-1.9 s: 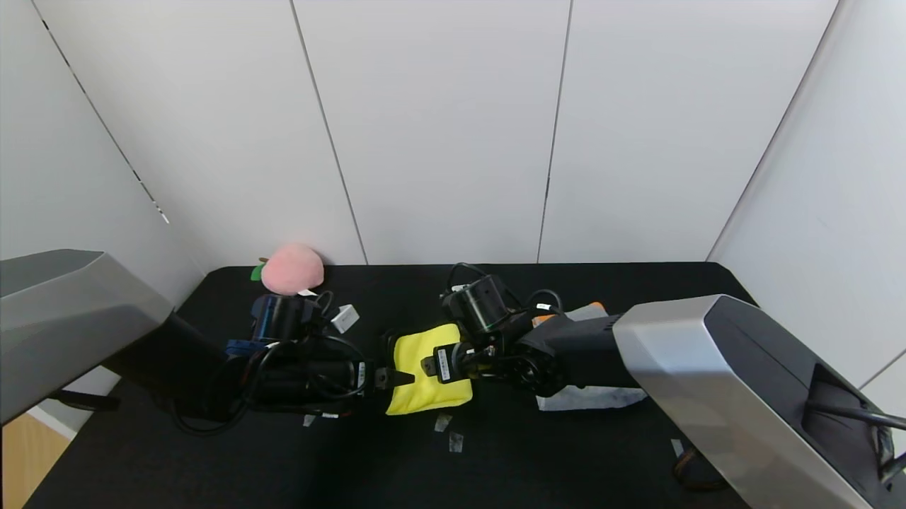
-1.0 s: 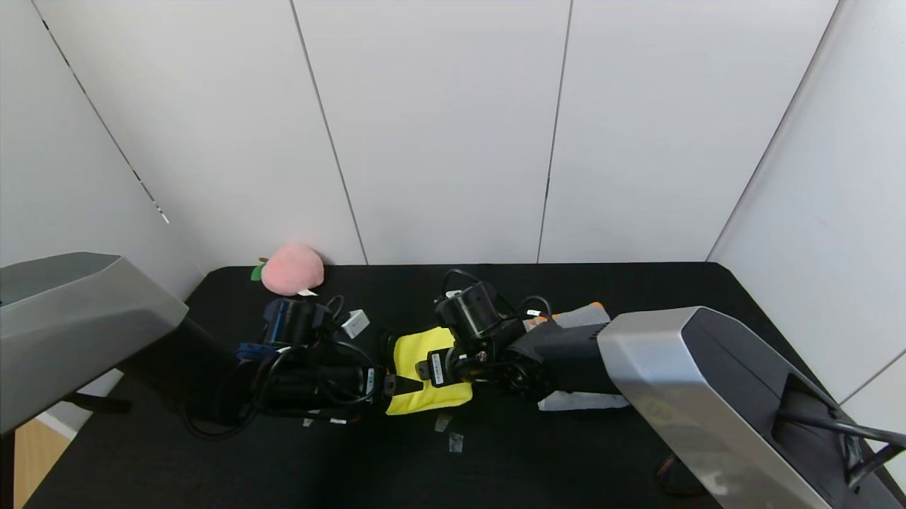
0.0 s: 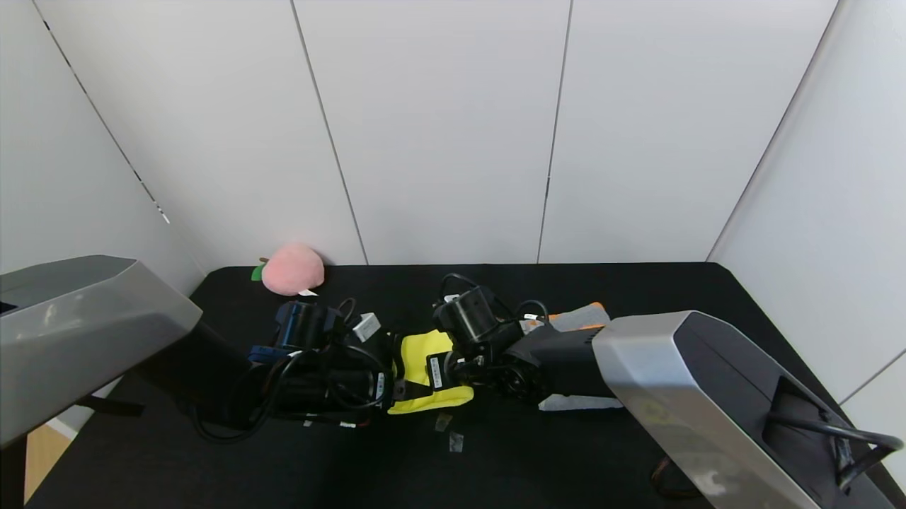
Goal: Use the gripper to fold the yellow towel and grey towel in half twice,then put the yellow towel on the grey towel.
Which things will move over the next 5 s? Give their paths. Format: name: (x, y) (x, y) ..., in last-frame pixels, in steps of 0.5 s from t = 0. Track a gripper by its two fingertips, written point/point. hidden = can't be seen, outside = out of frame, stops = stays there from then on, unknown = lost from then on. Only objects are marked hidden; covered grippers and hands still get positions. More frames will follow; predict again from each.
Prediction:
yellow towel: (429, 370) (430, 370) (429, 371) (431, 367) (441, 353) (451, 339) (479, 327) (524, 316) (573, 309) (595, 319) (597, 337)
robot's left gripper: (388, 393)/(430, 395) (388, 395)/(429, 397) (401, 399)/(418, 400) (407, 399)/(411, 399) (405, 385)/(409, 385) (418, 363)/(424, 364) (454, 355)/(460, 357) (493, 346)/(500, 348) (538, 341)/(545, 343) (563, 355)/(570, 357) (564, 372)/(571, 375)
robot's right gripper: (432, 368)/(463, 361) (445, 364)/(450, 364) (444, 365)/(449, 364) (444, 365)/(448, 364) (447, 356)/(451, 355) (465, 336)/(470, 335) (507, 321)/(512, 320) (553, 307)/(558, 307) (603, 300)/(608, 301) (628, 308)/(633, 308) (622, 323)/(627, 324)

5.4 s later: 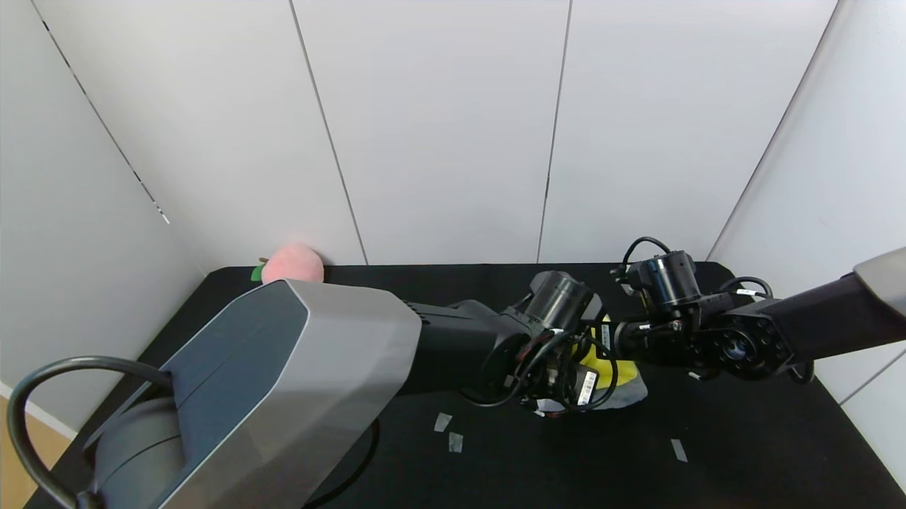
robot's left gripper: (558, 380)/(565, 383) (554, 393)/(560, 396) (555, 397)/(563, 400) (540, 392)/(579, 409) (534, 384)/(587, 407) (530, 374)/(591, 399) (520, 367)/(585, 393) (482, 339)/(551, 359) (422, 345)/(500, 370) (335, 345)/(424, 373) (196, 342)/(293, 372)
robot's right gripper: (615, 339)/(620, 339) (610, 354)/(615, 354) (609, 357)/(615, 357) (595, 356)/(628, 358) (589, 348)/(634, 351) (588, 333)/(639, 337) (583, 318)/(637, 320) (567, 314)/(624, 315) (604, 332)/(667, 331) (669, 361)/(739, 355) (763, 366)/(840, 365)

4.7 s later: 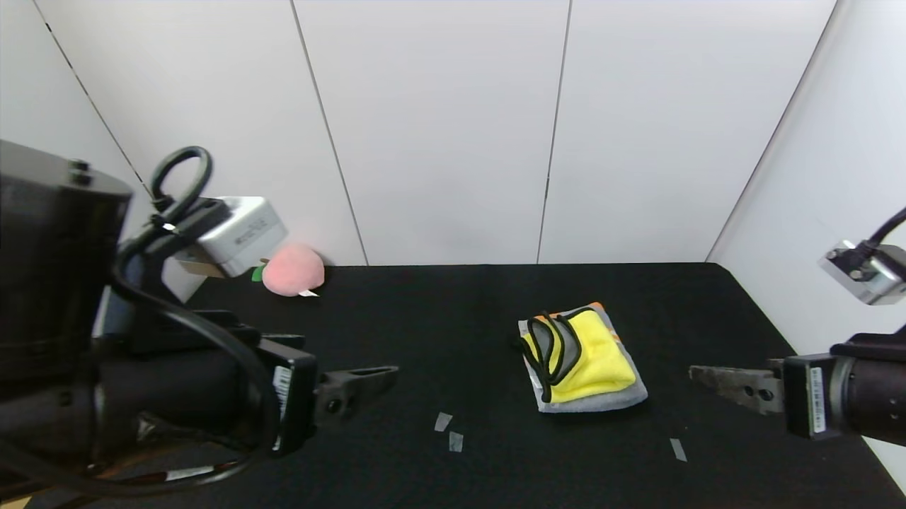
robot's left gripper: (297, 343)/(389, 371) (143, 346)/(242, 377) outside/(72, 441) outside outside outside outside outside outside outside outside
robot's right gripper: (697, 372)/(770, 365) (799, 366)/(879, 368) outside outside/(814, 324) outside outside outside outside outside outside outside

